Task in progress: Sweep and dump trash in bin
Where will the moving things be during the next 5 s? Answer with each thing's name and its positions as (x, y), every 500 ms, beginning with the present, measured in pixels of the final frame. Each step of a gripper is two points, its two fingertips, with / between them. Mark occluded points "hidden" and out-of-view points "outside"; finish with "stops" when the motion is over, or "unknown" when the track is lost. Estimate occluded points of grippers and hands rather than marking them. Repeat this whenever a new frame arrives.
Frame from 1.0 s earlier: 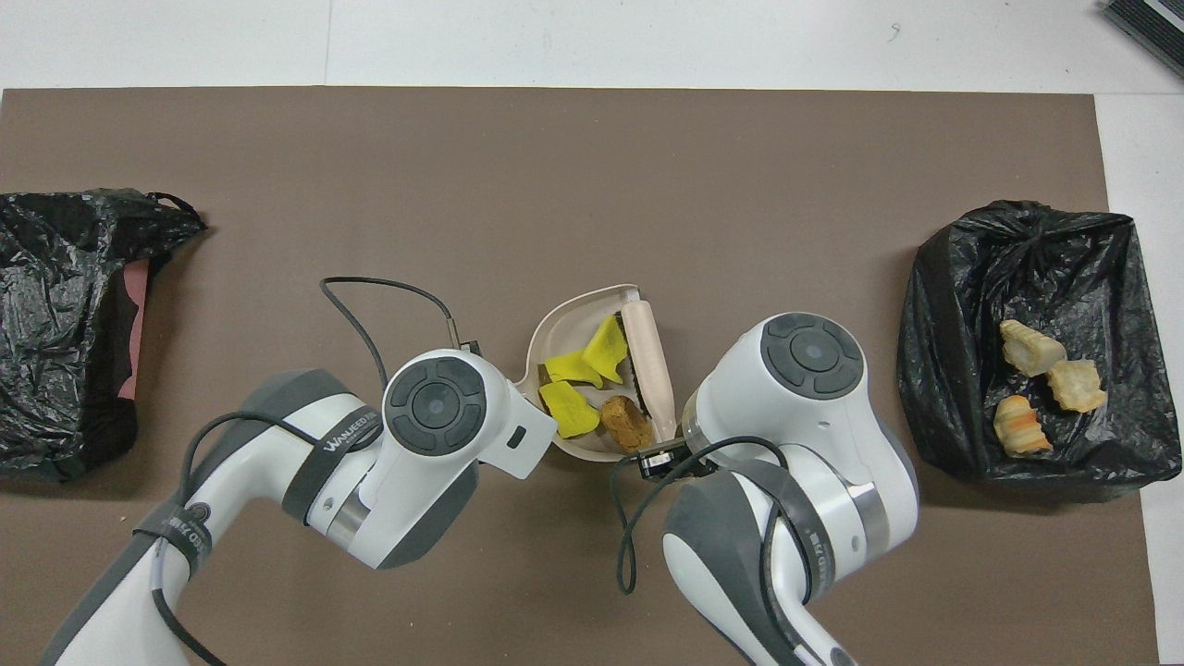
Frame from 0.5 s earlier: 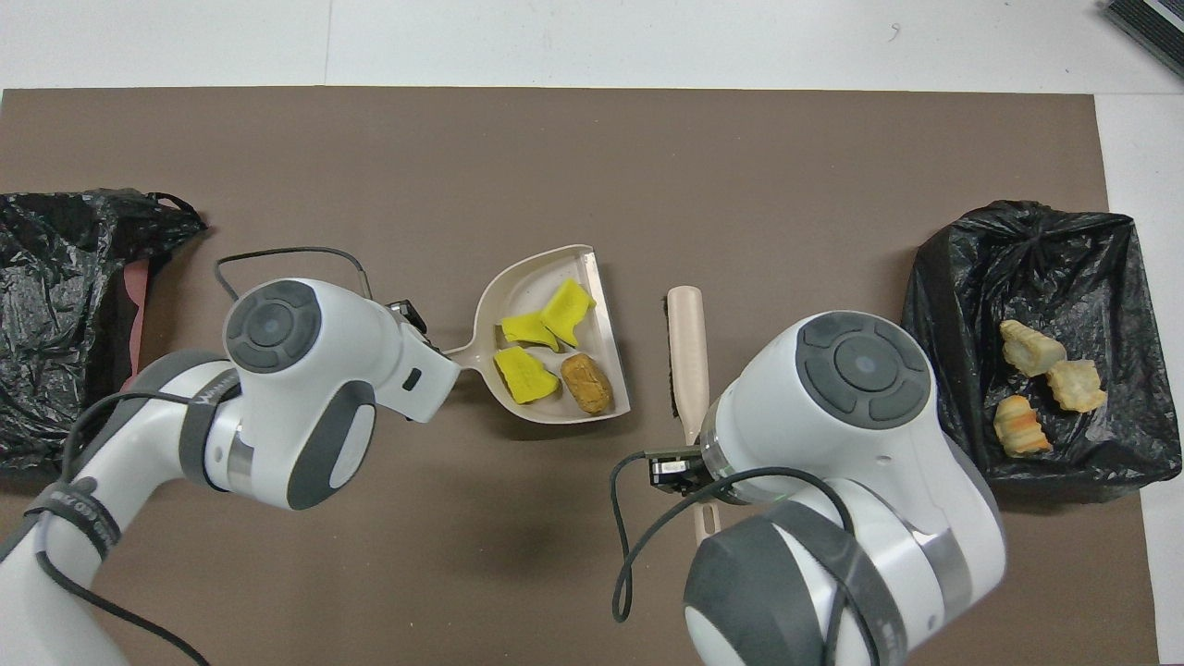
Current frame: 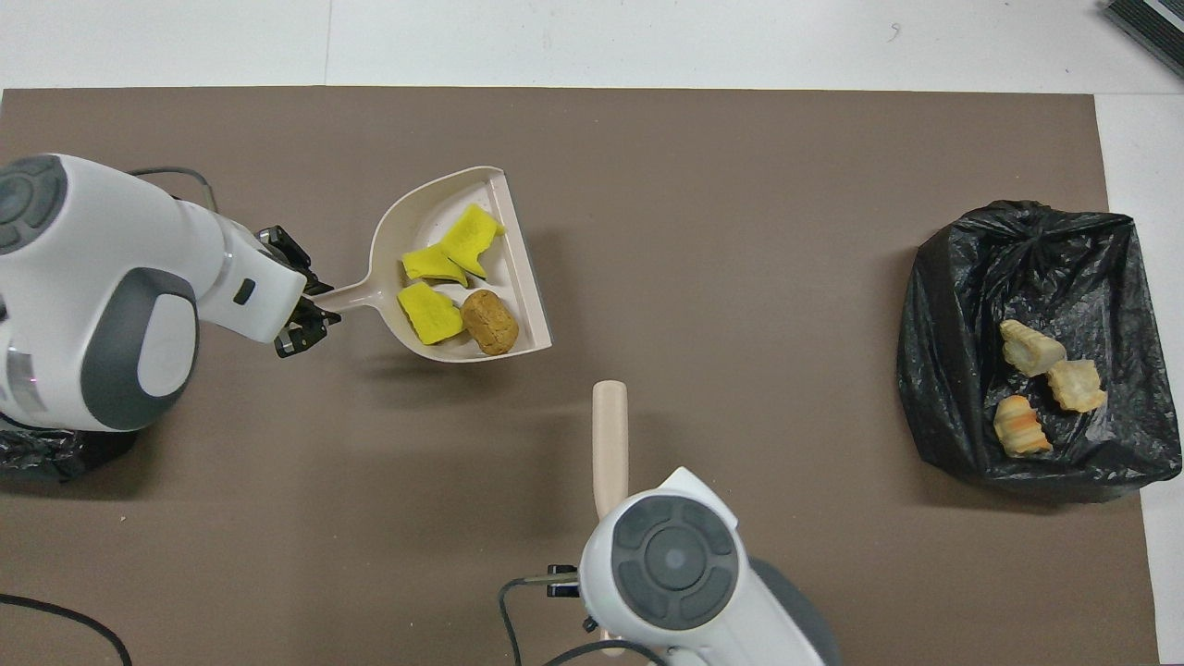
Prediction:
beige dustpan: (446, 270) (323, 235) (173, 267) (49, 303) (15, 322) hidden hidden hidden (15, 340) (105, 323) (239, 315)
beige hand brush: (610, 514) (565, 540) (573, 538) stops
brown nugget: (488, 322) (368, 291) (217, 322) (79, 359) (53, 362) stops
large yellow scrap: (470, 239) (344, 199) (195, 231) (65, 269) (19, 281) hidden hidden (4, 314) hidden (22, 318) hidden
small yellow scrap: (431, 265) (307, 232) (159, 263) (31, 296) hidden hidden hidden hidden hidden hidden hidden
yellow sponge chunk: (431, 313) (305, 283) (156, 314) (29, 349) hidden hidden hidden (2, 405) hidden (2, 405) hidden
robot's left gripper: (330, 315)/(325, 292) (190, 286)/(183, 260) (28, 310)/(22, 284) outside outside outside outside outside outside outside (137, 397)/(110, 381)
robot's right gripper: (626, 583)/(603, 583) (575, 597)/(555, 597) (583, 596)/(559, 597) (605, 586)/(539, 591) (655, 466)/(580, 463) (756, 361)/(680, 358) (893, 299)/(813, 290) (1073, 288)/(977, 284) (1170, 321)/(1064, 312) stops

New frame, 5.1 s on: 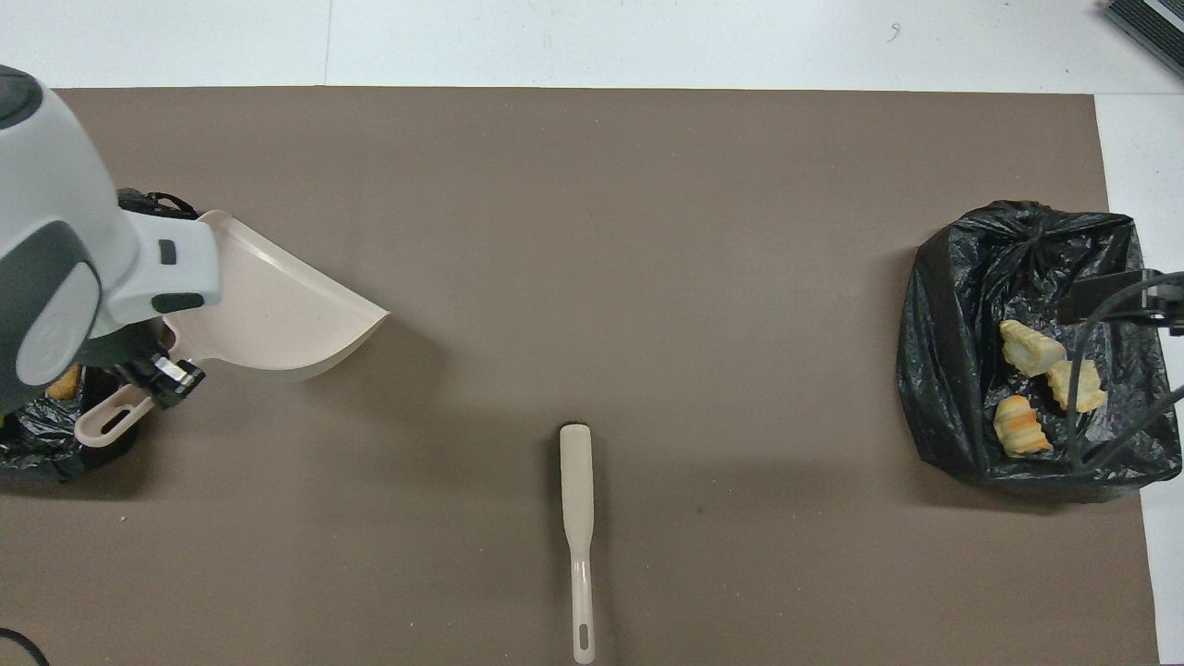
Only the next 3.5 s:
beige dustpan: (261, 314) (407, 271) (494, 247) (557, 264) (575, 276) stops
robot's left gripper: (166, 397)/(139, 382) (364, 372)/(335, 364) (477, 340)/(450, 337) (565, 339)/(542, 339) (600, 333)/(541, 338) (457, 239)/(383, 261) (326, 231)/(248, 242) (202, 269)/(114, 268)
robot's right gripper: (1172, 321)/(1066, 311) (1172, 323)/(1067, 313) (1166, 321)/(1061, 323) (1162, 328)/(1059, 330) (1163, 332)/(1059, 333) (1162, 334)/(1059, 335) (1180, 318)/(1073, 318) (1182, 315)/(1073, 315)

